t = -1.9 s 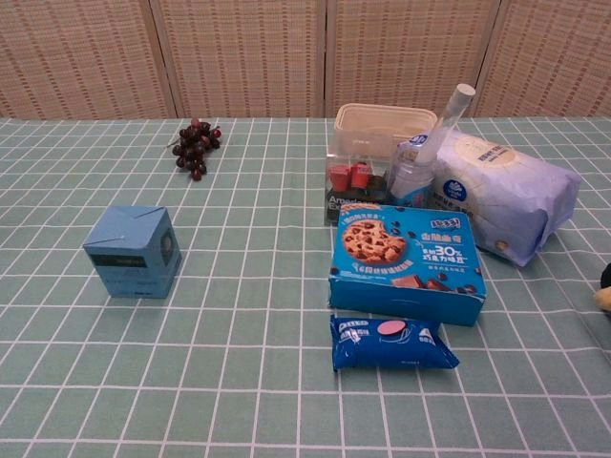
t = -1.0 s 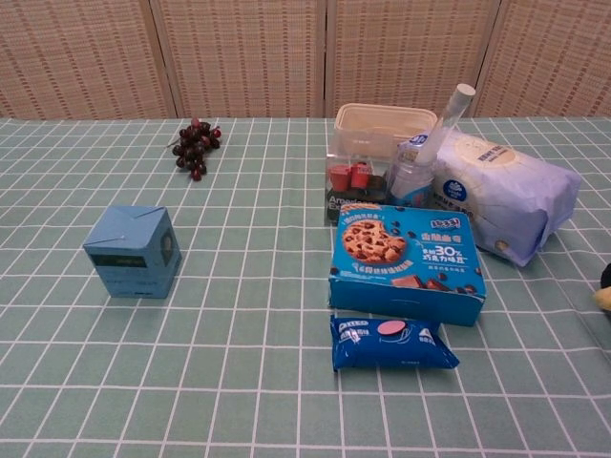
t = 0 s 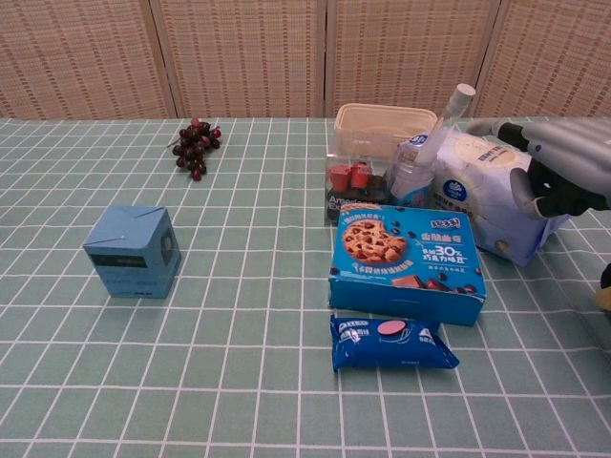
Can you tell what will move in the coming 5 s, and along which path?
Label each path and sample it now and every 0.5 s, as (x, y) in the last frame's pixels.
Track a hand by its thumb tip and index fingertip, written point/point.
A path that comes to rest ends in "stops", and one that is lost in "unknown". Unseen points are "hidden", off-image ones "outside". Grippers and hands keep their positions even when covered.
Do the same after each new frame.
clear test tube with white cap: (433, 142) (421, 144) (417, 144) (421, 145) (422, 145) (422, 145) (423, 146) (423, 122) (421, 74) (414, 74) (413, 67)
right robot hand: (517, 174)/(467, 129) (482, 170)/(436, 126) (472, 161)/(428, 114) (469, 175)/(441, 96) (443, 158)/(441, 101) (425, 156)/(428, 119) (417, 153)/(424, 132) (414, 133)/(422, 111) (420, 64)/(427, 46) (414, 59)/(421, 41) (404, 80)/(409, 52)

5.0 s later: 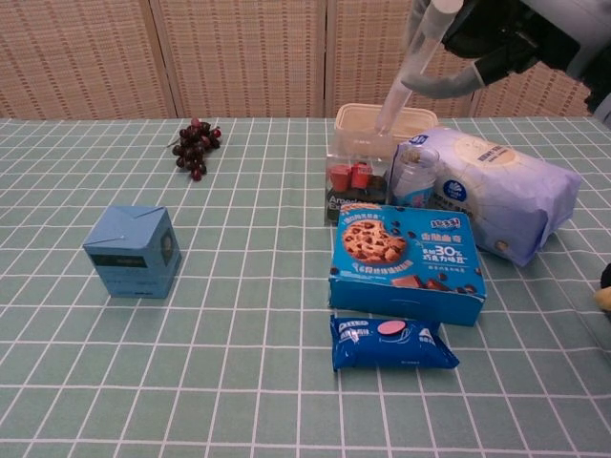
clear test tube with white cap: (413, 67) (398, 99) (395, 90) (404, 80) (409, 81) (406, 92) (418, 79) (435, 69) (435, 63) (462, 52) (481, 63)
right robot hand: (404, 80)/(409, 52) (398, 90)/(402, 73) (392, 89)/(397, 67) (396, 87)/(401, 61) (400, 90)/(405, 61) (402, 89)/(406, 66) (414, 79)/(421, 52) (431, 70)/(438, 42) (434, 54)/(442, 32) (459, 43)/(467, 24) (479, 56)/(486, 37)

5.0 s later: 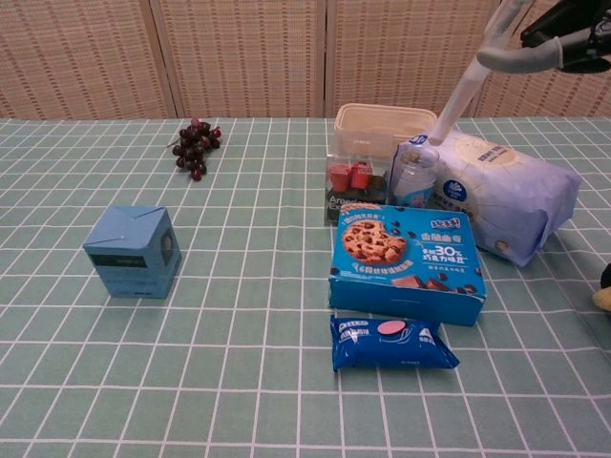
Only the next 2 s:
clear test tube with white cap: (481, 63) (467, 87) (457, 115) (448, 140) (439, 144)
right robot hand: (479, 56)/(486, 37) (459, 86)/(466, 67) (454, 112)/(460, 91) (446, 135)/(453, 115) (452, 146)/(449, 88)

